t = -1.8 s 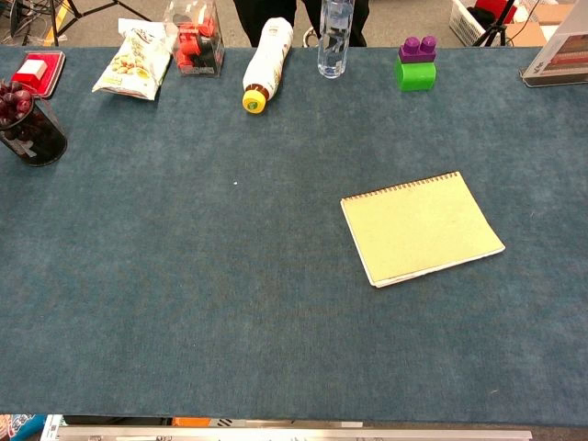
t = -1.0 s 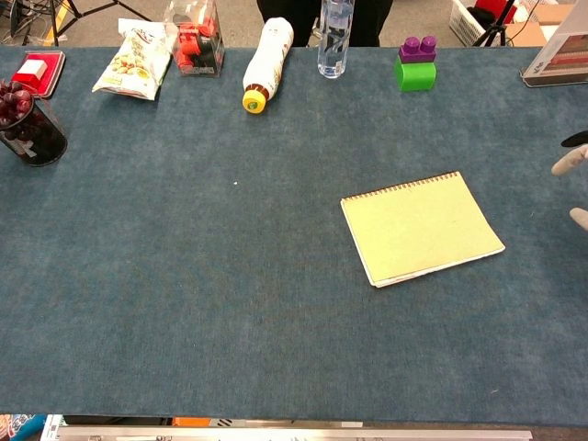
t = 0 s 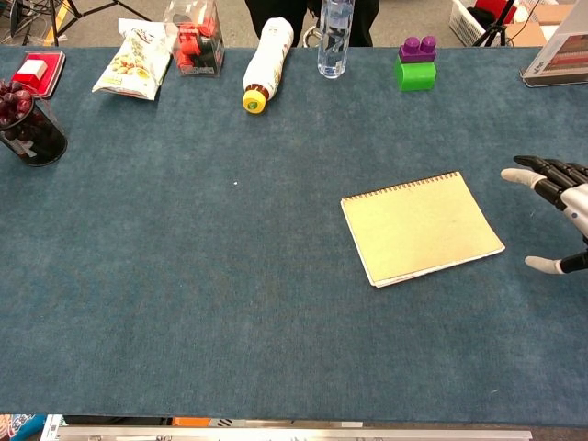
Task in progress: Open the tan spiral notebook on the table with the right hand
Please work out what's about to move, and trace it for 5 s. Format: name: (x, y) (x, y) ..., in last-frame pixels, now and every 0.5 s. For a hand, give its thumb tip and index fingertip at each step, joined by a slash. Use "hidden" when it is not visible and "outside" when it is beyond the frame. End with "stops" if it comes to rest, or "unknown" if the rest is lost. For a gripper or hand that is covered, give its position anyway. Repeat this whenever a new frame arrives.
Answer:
tan spiral notebook: (420, 227) (420, 227) (420, 227) (420, 227) (420, 227) (422, 223) (422, 223) (422, 223) (420, 221) (418, 217) (415, 212)
right robot hand: (527, 261)/(503, 174) (510, 262)/(484, 179) (493, 263)/(465, 184) (485, 262)/(457, 185) (486, 259)/(459, 181) (492, 246)/(469, 167) (499, 244)/(476, 167) (499, 246)/(474, 170) (493, 242)/(469, 166) (489, 233)/(468, 157) (487, 220)/(470, 145)

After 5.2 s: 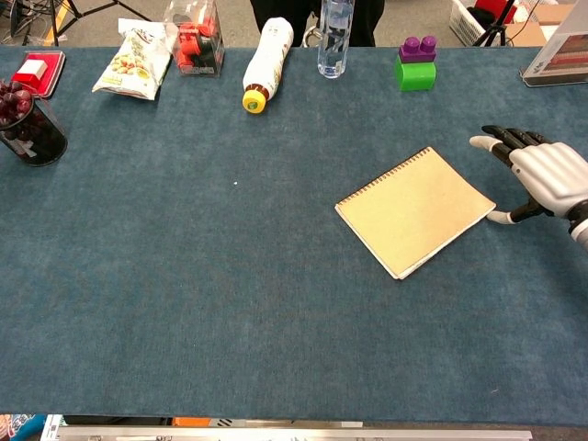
right robot hand: (487, 215)/(471, 141) (487, 207)/(473, 132) (486, 196)/(475, 122) (485, 183)/(479, 109) (483, 180)/(474, 107) (463, 195)/(446, 116) (460, 188)/(436, 113) (442, 174)/(411, 120) (422, 163)/(380, 134) (403, 169)/(356, 153) (393, 183)/(348, 170)

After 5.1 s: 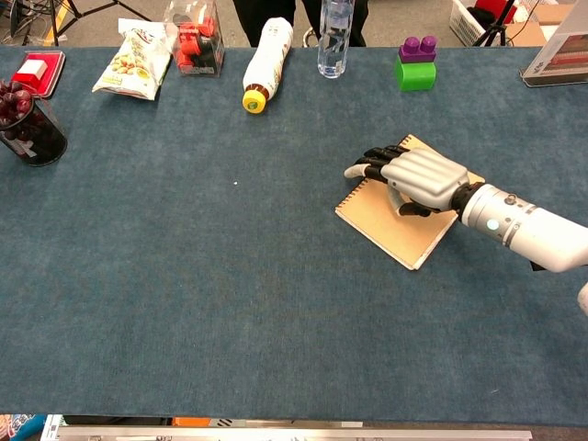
tan spiral notebook: (411, 200) (412, 201) (415, 213) (415, 217) (415, 217) (415, 217) (424, 221) (444, 222) (453, 224) (462, 224) (462, 224)
right robot hand: (391, 186)/(346, 174) (392, 191)/(347, 180) (389, 206)/(342, 198) (392, 220)/(341, 216) (396, 220)/(345, 215) (400, 224)/(348, 220) (409, 231)/(357, 229) (432, 238)/(382, 242) (443, 242)/(393, 246) (454, 238)/(402, 242) (448, 229)/(396, 231)

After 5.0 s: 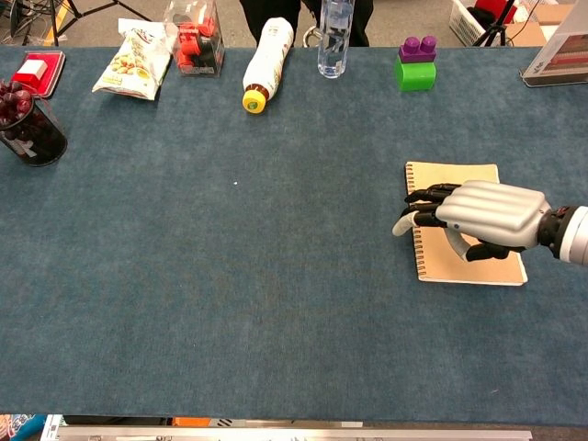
tan spiral notebook: (462, 224) (462, 224) (462, 224) (465, 224) (468, 225) (469, 225) (469, 225) (475, 225) (488, 226) stops
right robot hand: (447, 230)/(395, 232) (454, 218)/(404, 218) (456, 217)/(407, 217) (461, 218)/(412, 219) (473, 219)/(423, 220) (457, 220)/(406, 221) (453, 219)/(404, 220) (461, 219)/(413, 220) (478, 220)/(429, 216) (478, 223)/(427, 189) (528, 216)/(461, 171)

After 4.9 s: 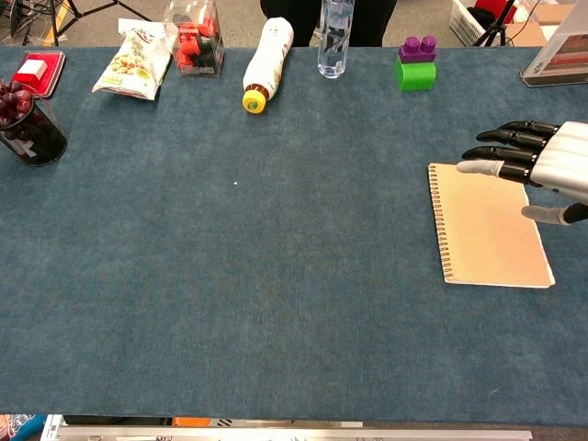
right robot hand: (524, 211)/(458, 167) (552, 243)/(476, 191) (558, 248)/(481, 197) (561, 255)/(483, 205) (559, 260)/(481, 211) (556, 259)/(480, 209) (552, 258)/(478, 206) (548, 258)/(476, 206) (546, 259)/(474, 207) (545, 257)/(471, 202) (542, 254)/(470, 198)

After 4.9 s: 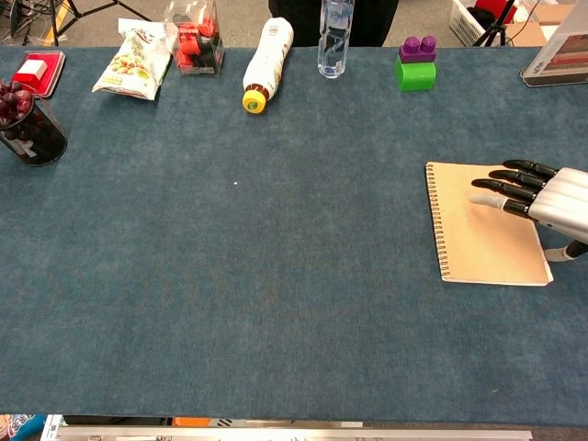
tan spiral notebook: (485, 224) (481, 221) (476, 217) (473, 212) (473, 211) (475, 212) (486, 218) (498, 225) (491, 224) (473, 220) (470, 214)
right robot hand: (543, 255)/(470, 198) (539, 250)/(467, 194) (533, 243)/(464, 189) (532, 235)/(465, 188) (532, 233)/(477, 204) (533, 232)/(495, 213) (542, 228)/(515, 217) (547, 226)/(527, 219) (530, 216)/(515, 211) (507, 208)/(485, 199) (493, 197)/(435, 164)

